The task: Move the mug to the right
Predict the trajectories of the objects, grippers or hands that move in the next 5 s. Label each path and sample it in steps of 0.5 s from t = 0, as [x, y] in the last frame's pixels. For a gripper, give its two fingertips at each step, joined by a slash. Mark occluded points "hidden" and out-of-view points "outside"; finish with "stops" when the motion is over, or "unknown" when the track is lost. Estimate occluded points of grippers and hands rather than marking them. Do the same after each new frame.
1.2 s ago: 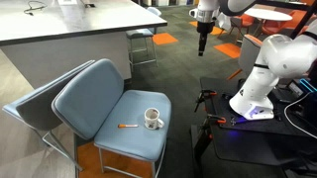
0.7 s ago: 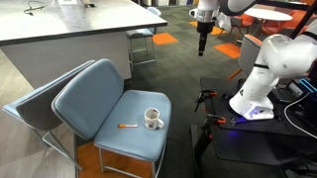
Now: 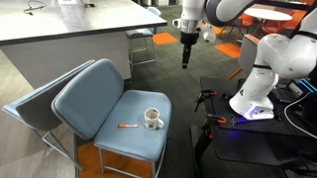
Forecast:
white printed mug: [153, 119] [153, 119] [153, 119] [153, 119] [153, 119] [153, 119] [151, 114] [149, 109] [148, 104] [144, 104] [143, 104]
gripper: [185, 59]/[184, 68] [163, 83]/[158, 92] [153, 97]/[147, 105] [154, 99]/[148, 108] [156, 103]/[151, 111] [155, 106]/[152, 112] [154, 109]/[154, 110] [152, 100]/[152, 101] [152, 96]/[152, 96] [148, 96]/[148, 96] [146, 98]/[145, 99]

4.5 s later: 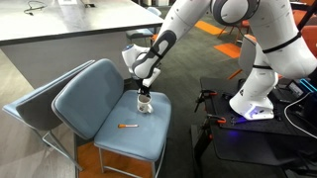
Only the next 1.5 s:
gripper: [148, 95]/[148, 96] [146, 98]/[145, 99] [148, 94]/[145, 98] [148, 85]/[142, 94]

